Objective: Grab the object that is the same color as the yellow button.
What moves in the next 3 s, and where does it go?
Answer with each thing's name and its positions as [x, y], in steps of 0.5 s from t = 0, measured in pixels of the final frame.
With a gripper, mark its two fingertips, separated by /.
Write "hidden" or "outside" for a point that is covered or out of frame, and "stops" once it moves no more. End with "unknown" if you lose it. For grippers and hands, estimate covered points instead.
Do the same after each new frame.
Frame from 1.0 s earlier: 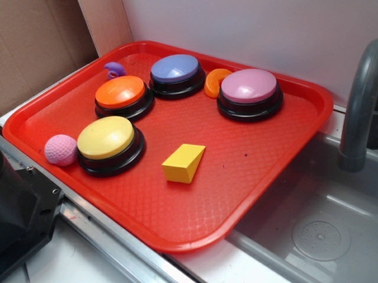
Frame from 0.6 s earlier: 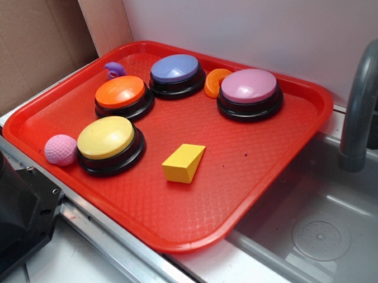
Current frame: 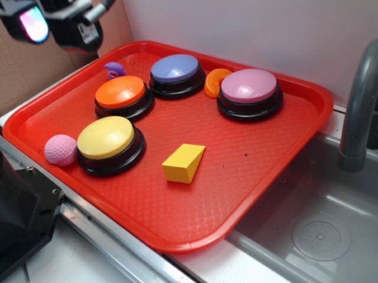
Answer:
yellow wedge block: [184, 163] [184, 163] [184, 163] [184, 163] [182, 161] [176, 144] [167, 107]
robot's right gripper: [45, 42]/[86, 45] [92, 113]/[143, 113] [135, 149]/[187, 151] [160, 163]/[210, 166] [173, 165]/[216, 168] [170, 151]/[206, 153] [152, 85]/[185, 90]

